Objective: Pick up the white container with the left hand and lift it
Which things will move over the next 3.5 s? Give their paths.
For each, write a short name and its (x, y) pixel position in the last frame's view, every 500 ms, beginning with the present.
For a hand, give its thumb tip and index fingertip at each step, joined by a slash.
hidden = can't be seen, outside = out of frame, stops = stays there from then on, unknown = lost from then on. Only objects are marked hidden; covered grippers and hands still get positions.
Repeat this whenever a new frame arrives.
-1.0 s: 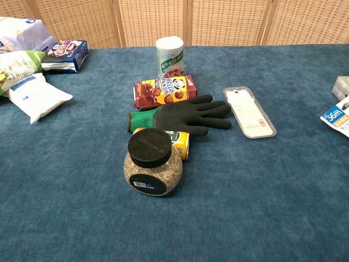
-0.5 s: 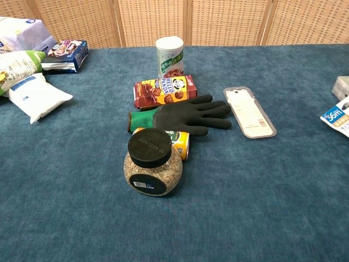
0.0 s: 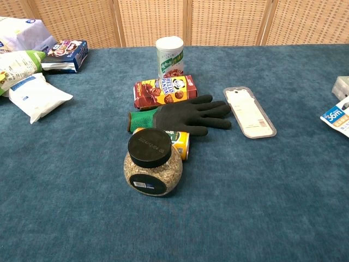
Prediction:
white can with green label: (170, 60) (170, 60) (170, 60) (170, 60) (170, 58) (163, 42) (130, 14) (88, 1)
left robot hand: outside (62, 70)/(61, 33) (127, 63)/(118, 34) (160, 64)/(148, 37) (172, 56)/(160, 37) (166, 31)/(152, 20) (155, 5)/(140, 0) outside

